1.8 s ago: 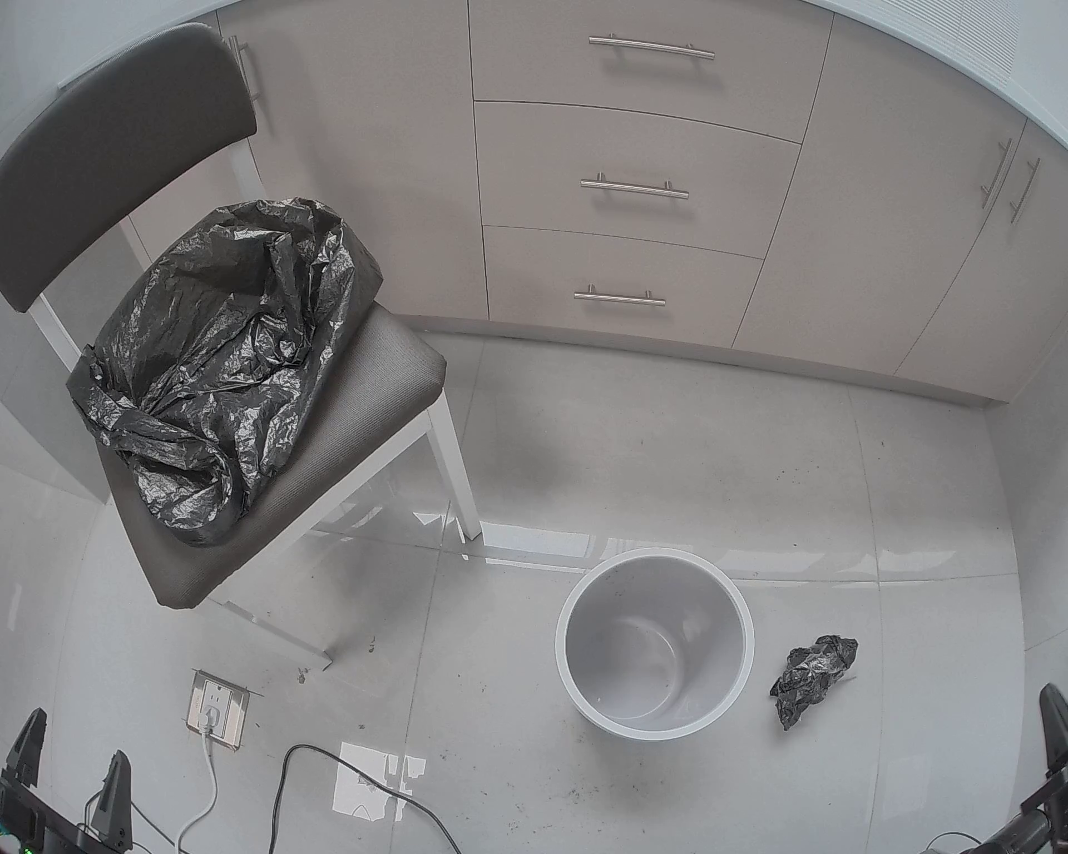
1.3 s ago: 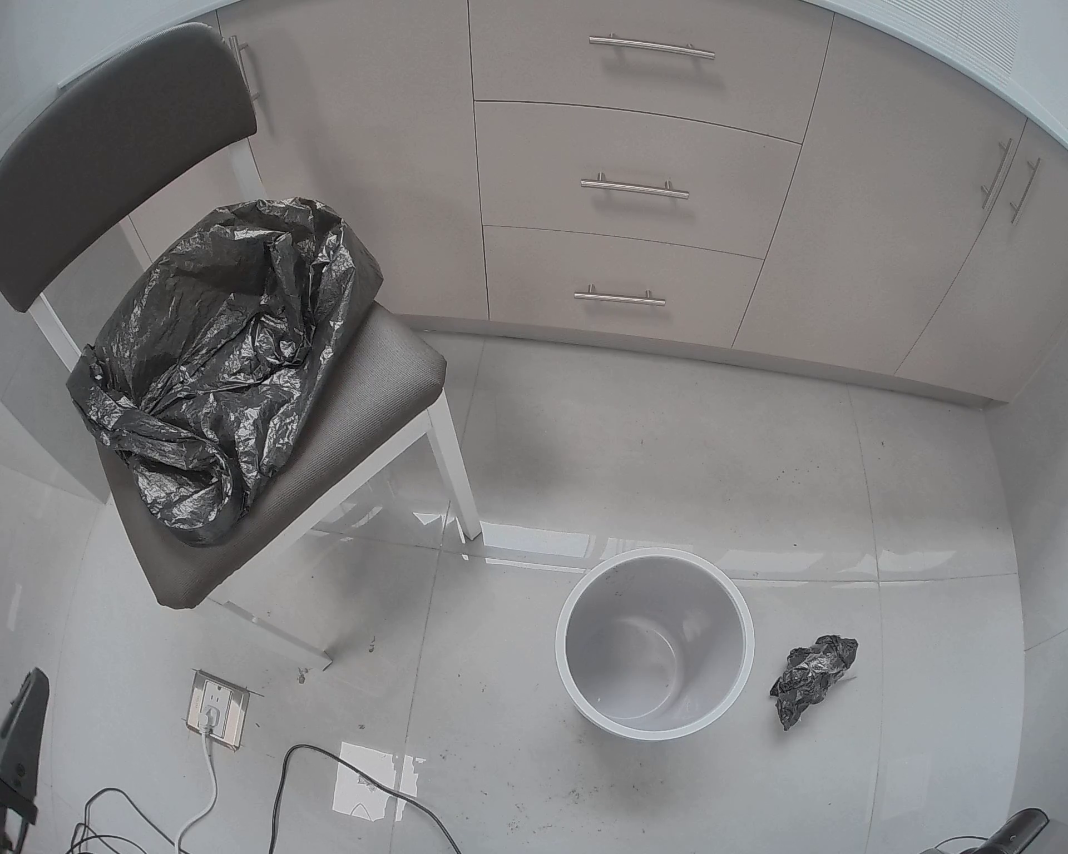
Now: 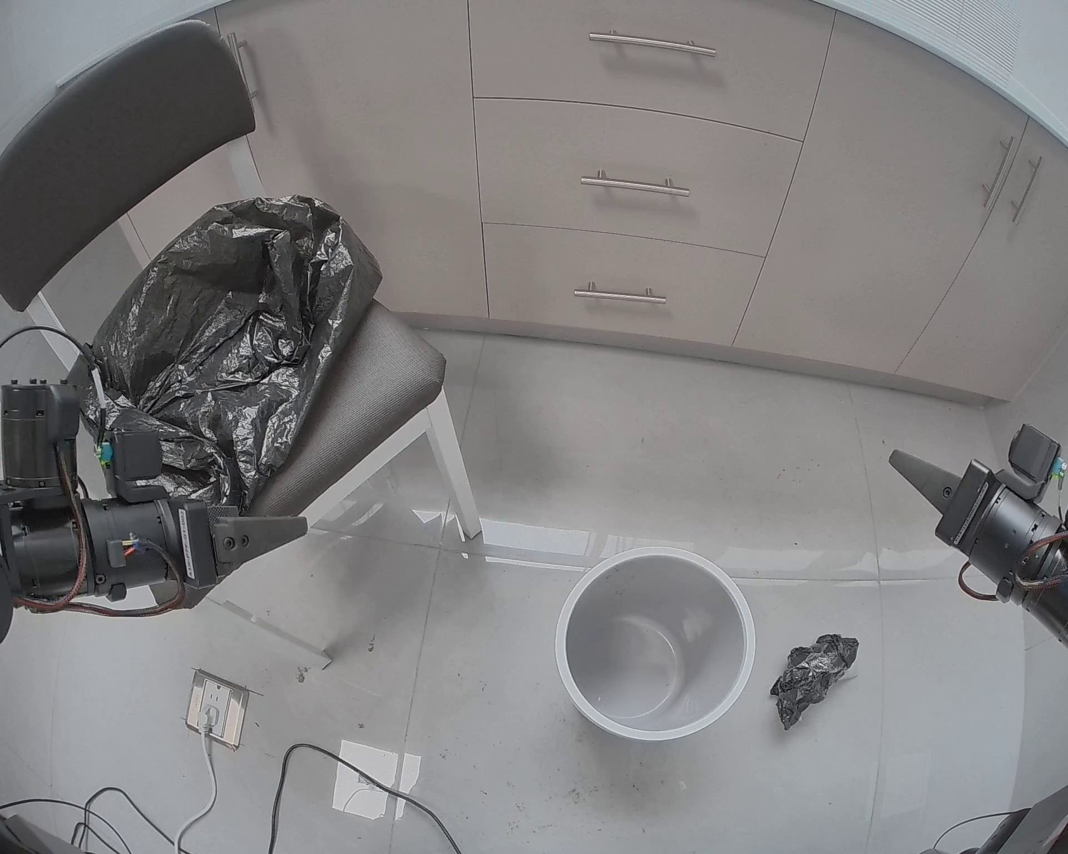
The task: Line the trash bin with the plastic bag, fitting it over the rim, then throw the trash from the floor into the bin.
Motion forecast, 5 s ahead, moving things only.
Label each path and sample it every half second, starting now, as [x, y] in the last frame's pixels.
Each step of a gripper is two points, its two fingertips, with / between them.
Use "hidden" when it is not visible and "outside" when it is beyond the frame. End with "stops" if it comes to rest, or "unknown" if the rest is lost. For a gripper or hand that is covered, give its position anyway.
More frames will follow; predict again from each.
black plastic bin bag: [227, 359] [227, 359] [227, 359] [227, 359] [227, 359] [231, 357] [232, 355] [287, 327] [377, 327] [467, 340] [539, 363]
robot's left gripper: [237, 517]/[303, 527] [227, 493]/[291, 493] [224, 500]/[289, 497] [215, 489]/[279, 488] [220, 497]/[284, 497] [242, 501]/[267, 501] [253, 490]/[256, 490] [328, 405]/[331, 402] [469, 359]/[475, 357] [550, 332]/[557, 328] [590, 310]/[598, 305]
robot's right gripper: [896, 452]/[898, 453] [893, 455]/[895, 456] [894, 456]/[895, 457] [893, 457]/[895, 458] [895, 457]/[897, 458] [894, 458]/[896, 459] [896, 455]/[897, 456] [870, 502]/[871, 503] [795, 539]/[798, 538] [600, 599]/[696, 552] [485, 553]/[604, 510]

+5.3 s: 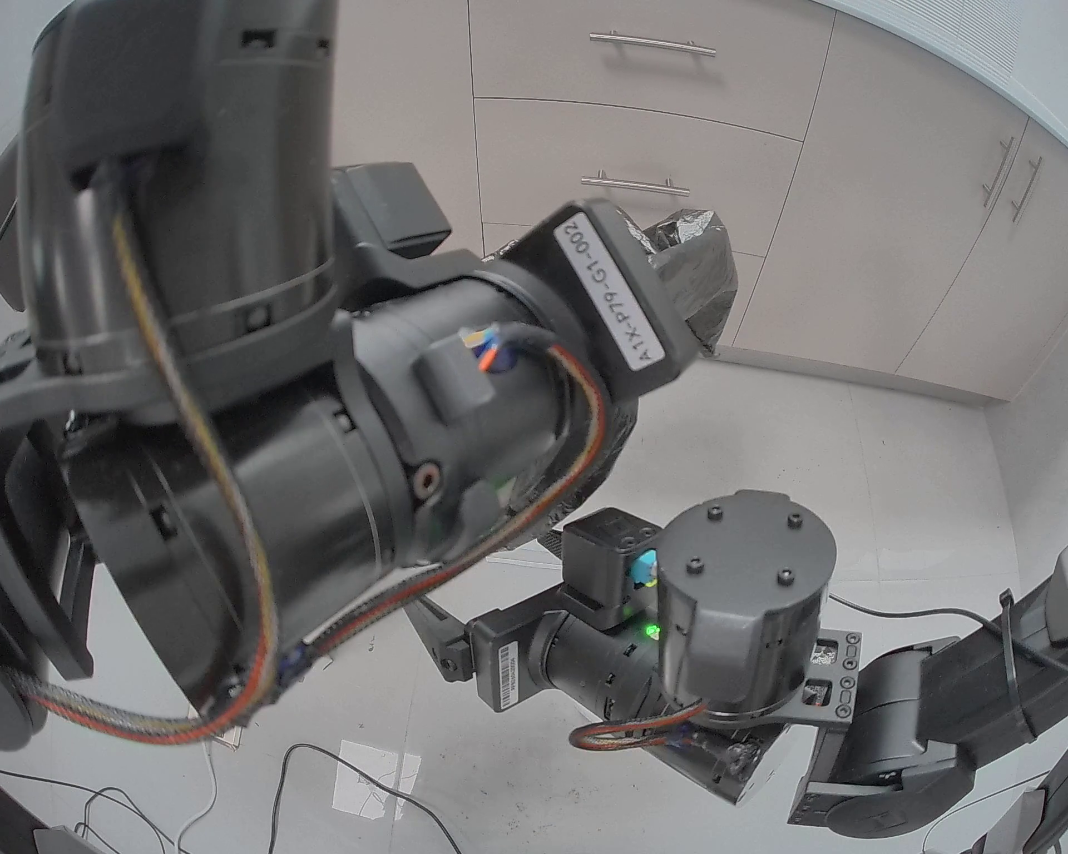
black plastic bin bag: [567, 370] [628, 387] [679, 400] [686, 396] [658, 394] [650, 396] [688, 417] [678, 517] [675, 525] [672, 504] [668, 482]
robot's left gripper: [625, 313]/[633, 309] [638, 315]/[646, 310] [634, 312]/[643, 307] [617, 293]/[625, 288] [608, 292]/[616, 287] [599, 300]/[607, 295] [640, 381]/[648, 378] [716, 518]/[724, 516] [711, 536]/[719, 534] [649, 448]/[656, 445] [619, 413]/[626, 409]
robot's right gripper: [408, 581]/[539, 532] [426, 550]/[559, 514] [500, 578]/[620, 541] [479, 549]/[597, 525] [504, 563]/[593, 541] [580, 537]/[585, 536] [740, 501]/[744, 500] [816, 516]/[818, 517] [825, 531]/[827, 532] [684, 636]/[756, 607] [492, 628]/[608, 586]

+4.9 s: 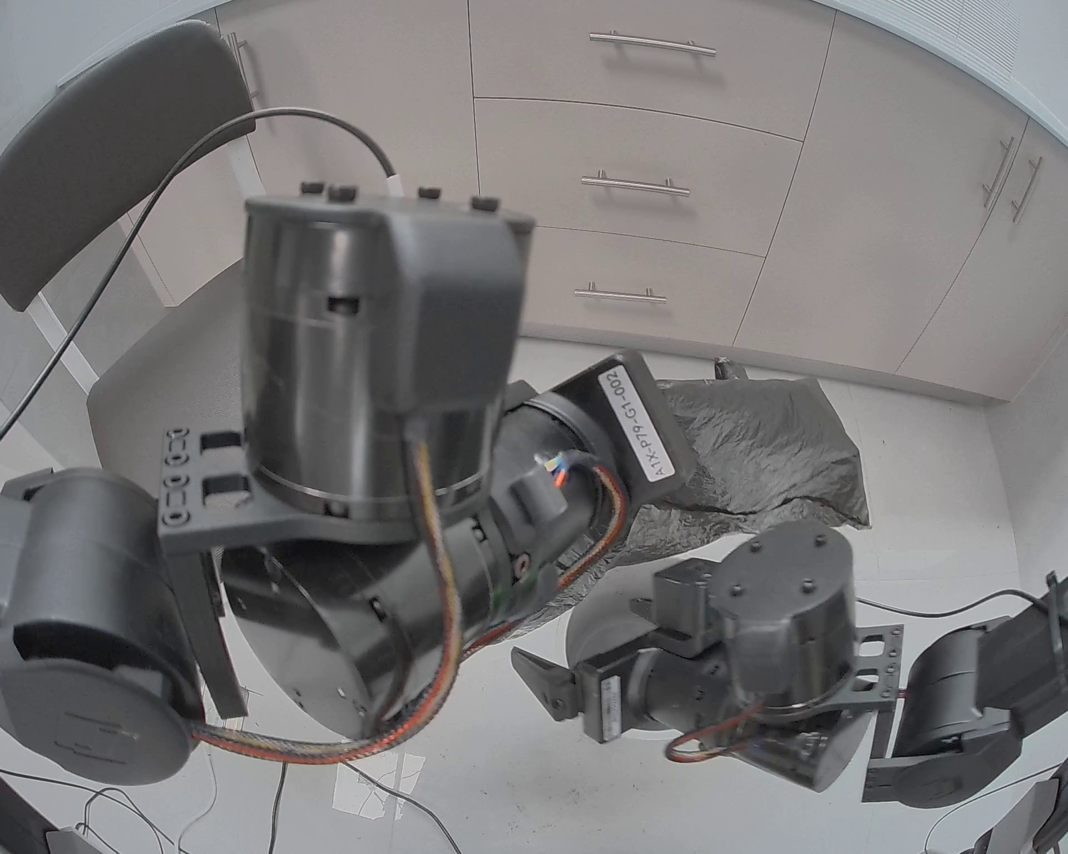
black plastic bin bag: [671, 487] [655, 462] [647, 440] [669, 432] [691, 446] [708, 501] [722, 584] [706, 630] [679, 604] [646, 619] [656, 626]
robot's left gripper: [623, 417]/[630, 414] [609, 404]/[617, 400] [610, 406]/[618, 402] [603, 402]/[610, 399] [617, 445]/[625, 442] [657, 501]/[664, 499] [631, 532]/[637, 529] [596, 573]/[602, 570] [579, 611]/[584, 608] [565, 649]/[570, 646] [580, 655]/[585, 653]
robot's right gripper: [518, 648]/[631, 602] [484, 585]/[597, 559] [501, 538]/[609, 525] [594, 509]/[599, 508] [707, 487]/[711, 487] [788, 472]/[791, 474] [850, 589]/[851, 591] [854, 597]/[855, 599] [810, 615]/[811, 617] [779, 685]/[780, 686] [775, 688]/[777, 688]

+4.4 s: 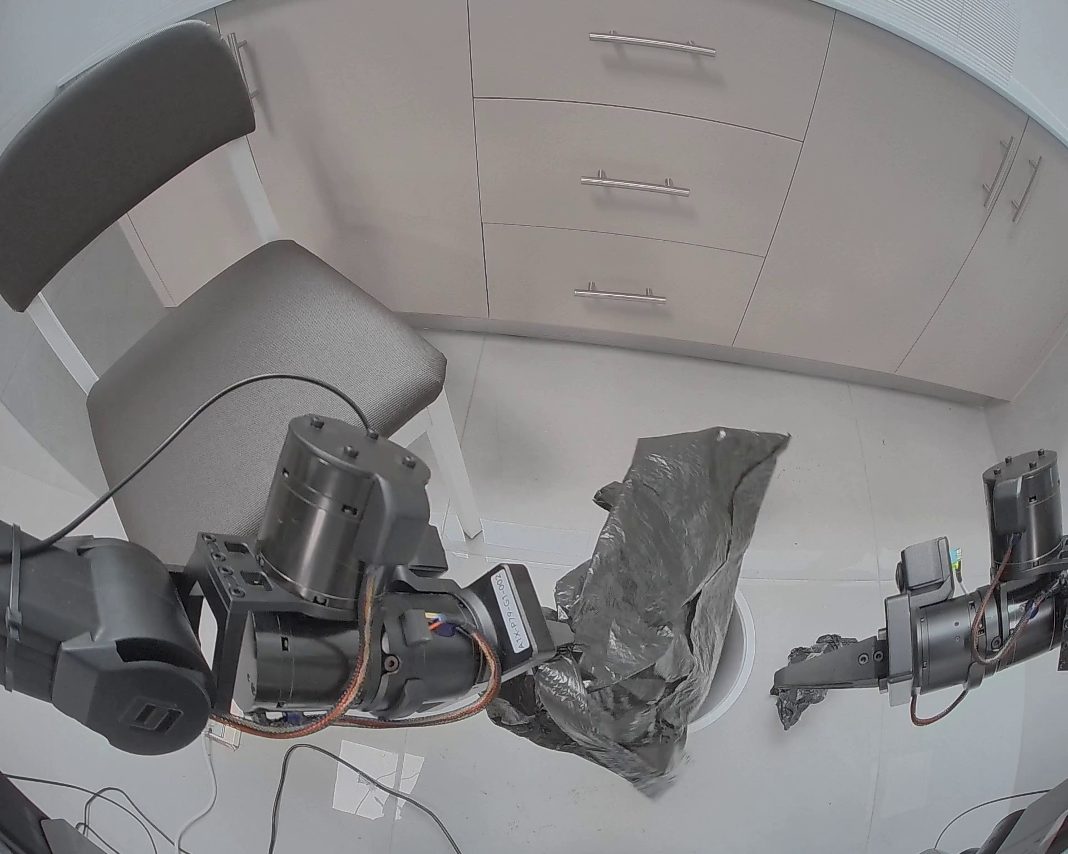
black plastic bin bag: [644, 617] [654, 625] [665, 633] [669, 639] [659, 656] [644, 684] [639, 696] [641, 691] stops
robot's left gripper: [564, 642]/[569, 639] [579, 654]/[584, 652] [579, 678]/[584, 676] [590, 694]/[595, 692] [587, 687]/[592, 685] [582, 672]/[587, 670] stops
robot's right gripper: [779, 674]/[780, 675] [777, 698]/[779, 698] [775, 530]/[777, 532] [740, 465]/[743, 467] [722, 528]/[725, 530] [667, 591]/[670, 592] [656, 619]/[659, 620] [660, 591]/[663, 592] [715, 547]/[718, 548] [746, 548]/[749, 549] [717, 582]/[720, 583]

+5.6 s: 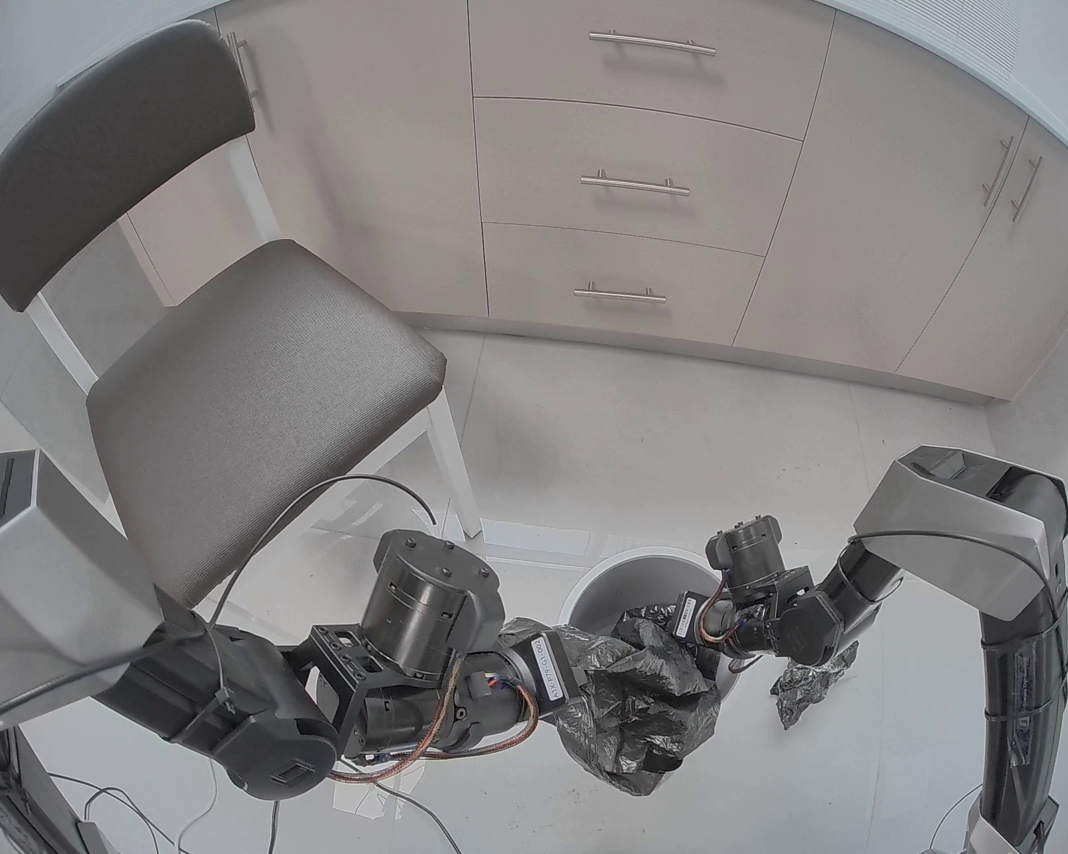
black plastic bin bag: [632, 694] [630, 686] [627, 679] stops
robot's left gripper: [578, 682]/[583, 680] [571, 661]/[576, 659] [587, 612]/[592, 610] [613, 616]/[618, 614] [608, 613]/[612, 611] [601, 608]/[605, 606] [598, 607]/[603, 605] [598, 609]/[603, 607] [595, 608]/[600, 605] [592, 604]/[596, 602] [599, 600]/[604, 598]
robot's right gripper: [683, 623]/[686, 624] [699, 620]/[701, 621] [727, 624]/[730, 624] [653, 690]/[734, 671] [596, 782]/[687, 744] [632, 751]/[725, 719] [612, 740]/[705, 708] [640, 738]/[728, 706] [684, 726]/[768, 693] [718, 678]/[804, 652] [707, 648]/[792, 634]

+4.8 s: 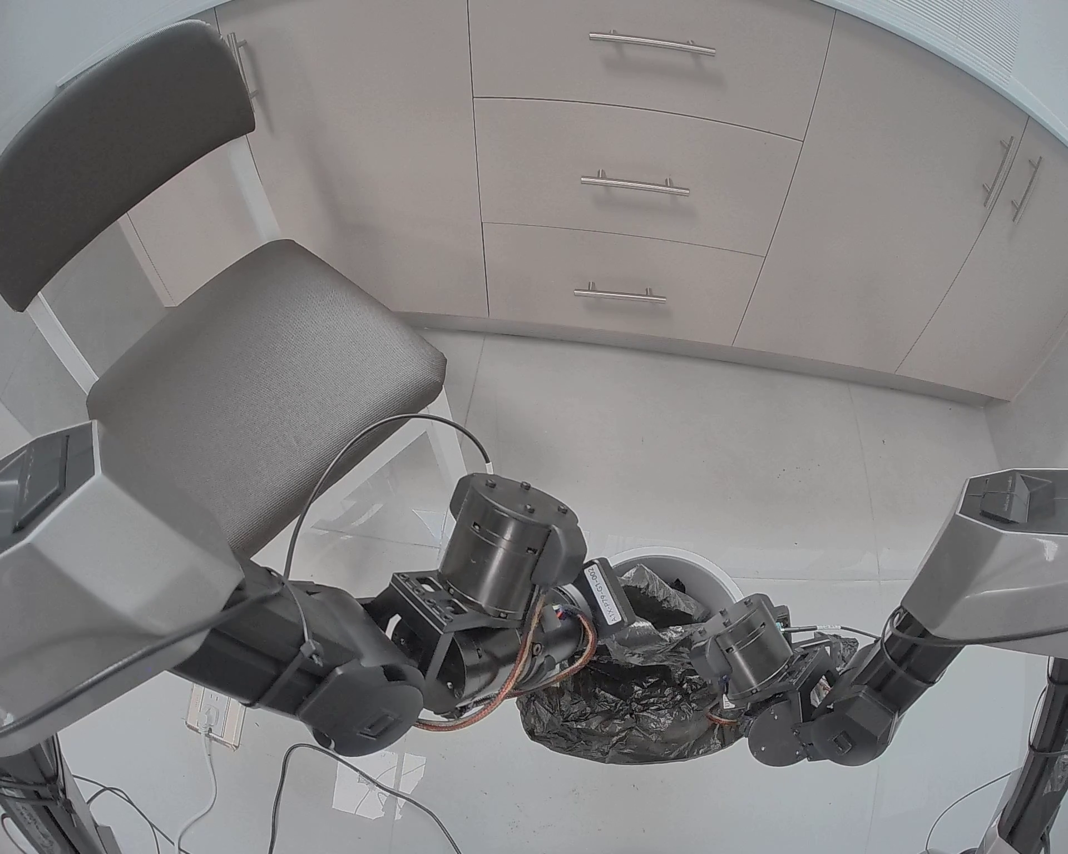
black plastic bin bag: [631, 676] [636, 667] [640, 663] [644, 660] [648, 658] [658, 653] stops
robot's left gripper: [609, 605]/[613, 603] [584, 584]/[589, 583] [583, 549]/[588, 548] [595, 554]/[600, 554] [599, 563]/[604, 563] [599, 563]/[604, 563] [577, 565]/[582, 565] [575, 569]/[579, 569] [536, 574]/[619, 573] [537, 575]/[621, 573] [543, 578]/[628, 575]
robot's right gripper: [727, 651]/[813, 634] [714, 608]/[795, 607] [725, 594]/[802, 599] [743, 578]/[817, 586] [750, 570]/[822, 581] [750, 558]/[818, 573] [748, 555]/[813, 573] [747, 560]/[812, 577] [747, 561]/[812, 578] [741, 560]/[806, 576] [718, 581]/[787, 586]

